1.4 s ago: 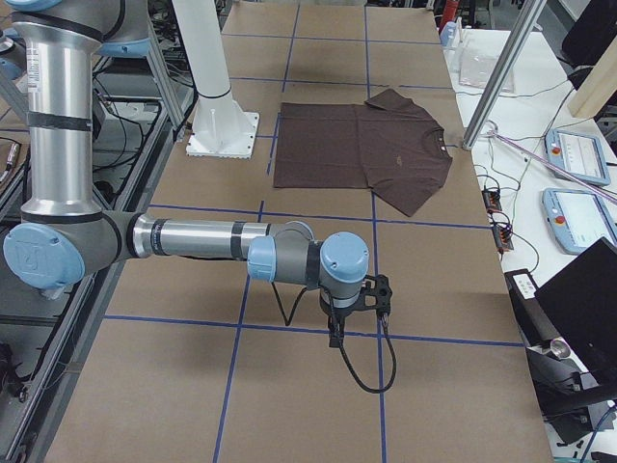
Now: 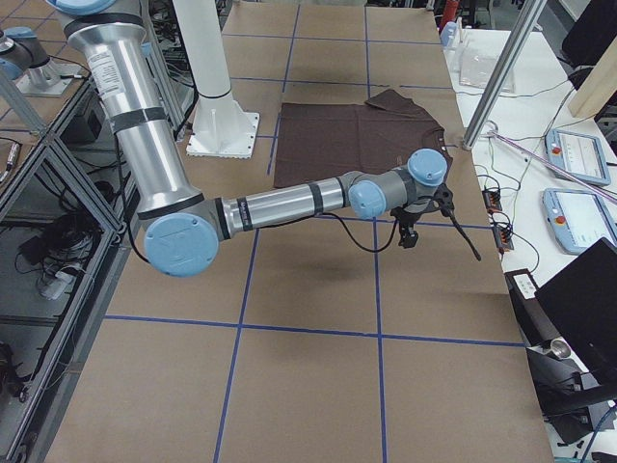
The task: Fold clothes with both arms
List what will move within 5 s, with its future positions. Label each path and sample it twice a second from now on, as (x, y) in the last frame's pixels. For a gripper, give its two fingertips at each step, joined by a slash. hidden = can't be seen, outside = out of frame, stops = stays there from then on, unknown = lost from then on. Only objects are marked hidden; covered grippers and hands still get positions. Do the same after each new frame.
robot's left gripper: outside/(381, 1) outside/(388, 8) outside/(390, 8) outside/(391, 8) outside/(392, 8) outside/(392, 8) outside/(393, 7) outside/(393, 7) outside/(395, 8) (398, 27)/(395, 35) (390, 60)/(391, 68)
robot's right gripper: (394, 216)/(402, 243) (408, 199)/(415, 222) (410, 191)/(416, 211) (409, 200)/(414, 220) (410, 206)/(413, 216) (413, 205)/(413, 205) (416, 170)/(416, 170) (406, 146)/(406, 146) (402, 139)/(407, 151) (403, 139)/(408, 157) (401, 146)/(408, 167)

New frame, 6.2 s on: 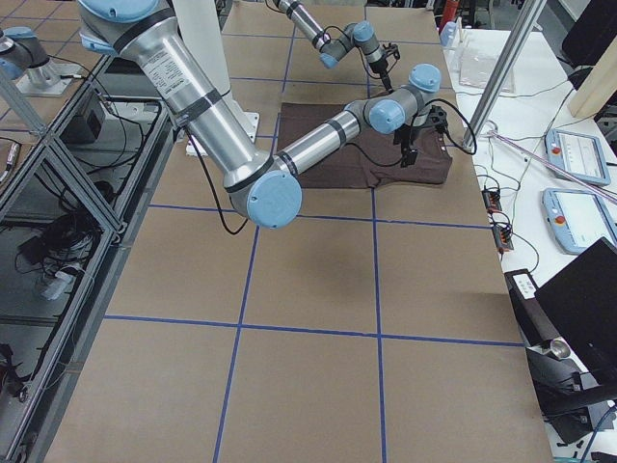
robot's left gripper: (388, 84)/(391, 94) (389, 86)/(391, 95) (391, 90)/(392, 94) (394, 93)/(394, 93) (402, 94)/(402, 94) (403, 111)/(403, 112) (404, 113)/(404, 114) (395, 107)/(399, 115) (372, 81)/(373, 91) (357, 57)/(356, 66) (355, 54)/(354, 63)
robot's right gripper: (396, 145)/(403, 166) (395, 145)/(403, 166) (395, 146)/(402, 166) (395, 147)/(402, 167) (395, 147)/(402, 168) (395, 149)/(402, 170) (395, 149)/(402, 170) (389, 151)/(393, 172) (352, 153)/(352, 173) (312, 170)/(309, 191) (287, 172)/(283, 191)

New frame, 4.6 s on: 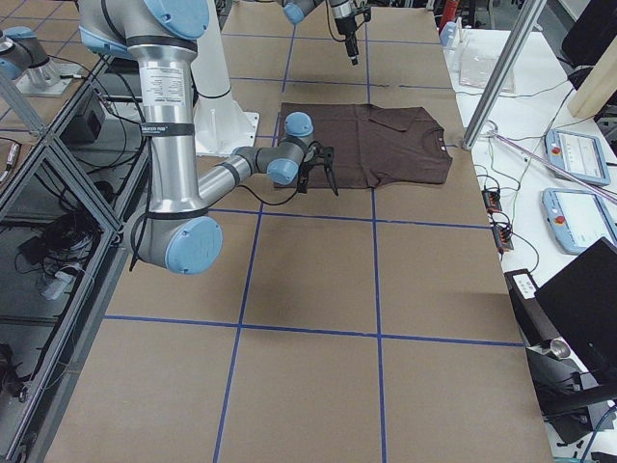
robot's left gripper: (356, 56)/(355, 65) (355, 54)/(354, 63) (355, 54)/(354, 63) (355, 54)/(354, 63) (355, 54)/(354, 63) (355, 54)/(354, 63) (355, 54)/(353, 63) (329, 67)/(331, 75) (291, 86)/(297, 96) (281, 97)/(287, 108) (280, 101)/(286, 111)
robot's right gripper: (308, 171)/(305, 192) (285, 172)/(281, 191) (279, 175)/(275, 193) (277, 177)/(273, 193) (276, 179)/(273, 191) (276, 185)/(275, 186) (277, 181)/(277, 182) (281, 171)/(280, 171) (283, 166)/(283, 167) (285, 163)/(285, 163) (286, 162)/(286, 163)

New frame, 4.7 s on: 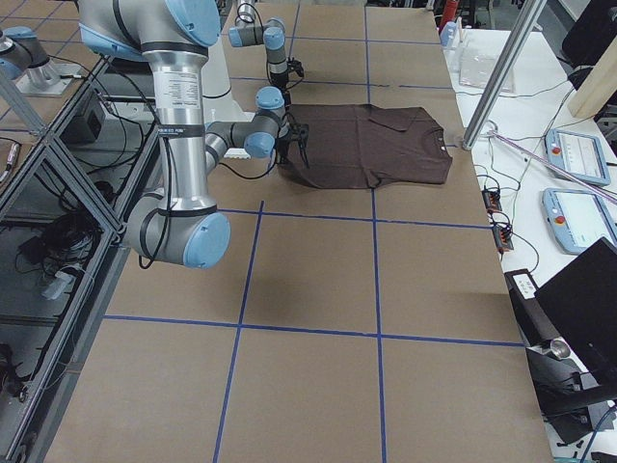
dark brown T-shirt: (362, 146) (362, 145) (361, 144) (361, 143) (347, 139) (333, 135) (348, 137) (360, 138) (366, 138) stops
robot's left gripper: (280, 99)/(286, 110) (281, 102)/(286, 111) (282, 106)/(284, 109) (283, 103)/(283, 103) (275, 87)/(275, 87) (264, 74)/(264, 74) (289, 69)/(289, 69) (334, 70)/(334, 70) (366, 78)/(367, 78) (381, 87)/(381, 87) (384, 89)/(384, 89)
robot's right gripper: (285, 163)/(285, 163) (287, 162)/(286, 162) (287, 160)/(287, 160) (287, 160)/(287, 160) (272, 153)/(272, 154) (258, 147)/(258, 147) (295, 143)/(295, 143) (349, 146)/(349, 146) (382, 151)/(382, 152) (399, 156)/(399, 157) (406, 157)/(406, 157)

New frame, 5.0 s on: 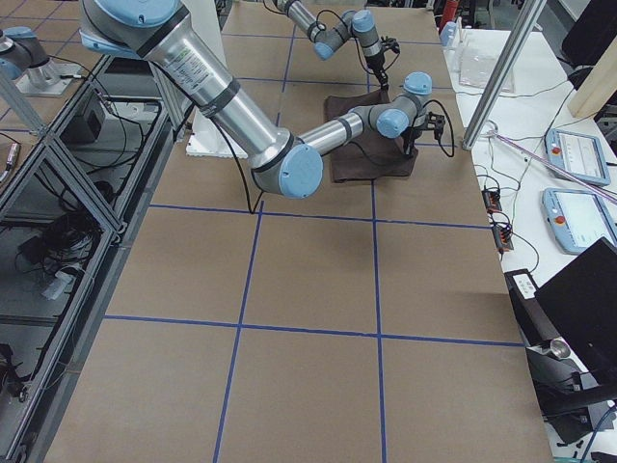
dark brown T-shirt: (370, 138) (370, 138) (370, 138) (371, 139) (371, 139) (371, 139) (371, 139) (369, 141) (362, 146) (355, 151) (338, 157)
robot's left gripper: (384, 89)/(384, 89) (385, 90)/(385, 90) (385, 90)/(386, 91) (383, 87)/(388, 93) (382, 82)/(389, 90) (381, 77)/(388, 85) (379, 76)/(386, 83) (379, 76)/(386, 83) (378, 75)/(386, 83) (377, 74)/(384, 81) (373, 73)/(380, 80)
robot's right gripper: (406, 157)/(406, 157) (408, 154)/(408, 154) (409, 154)/(409, 154) (408, 150)/(407, 158) (388, 147)/(386, 166) (355, 156)/(350, 175) (342, 164)/(337, 183) (340, 169)/(336, 184) (339, 176)/(338, 180) (315, 179)/(315, 180) (251, 181)/(251, 182)

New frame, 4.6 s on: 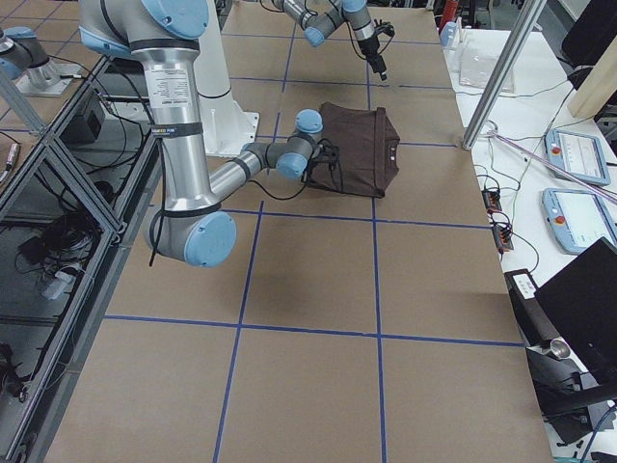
dark brown T-shirt: (354, 151) (336, 157) (318, 163) (304, 168) (304, 168) (304, 168) (305, 165) (309, 160) (334, 148) (347, 143) (353, 143)
robot's left gripper: (376, 73)/(384, 80) (373, 73)/(380, 80) (359, 82)/(365, 89) (309, 106)/(317, 113) (297, 115)/(304, 122) (300, 117)/(306, 122) (307, 118)/(307, 118) (325, 109)/(325, 109) (367, 106)/(367, 106) (401, 112)/(402, 112) (409, 114)/(411, 116)
robot's right gripper: (308, 180)/(308, 180) (246, 181)/(246, 182) (243, 160)/(240, 175) (282, 135)/(277, 157) (295, 129)/(290, 151) (297, 129)/(292, 151) (297, 130)/(292, 153) stops

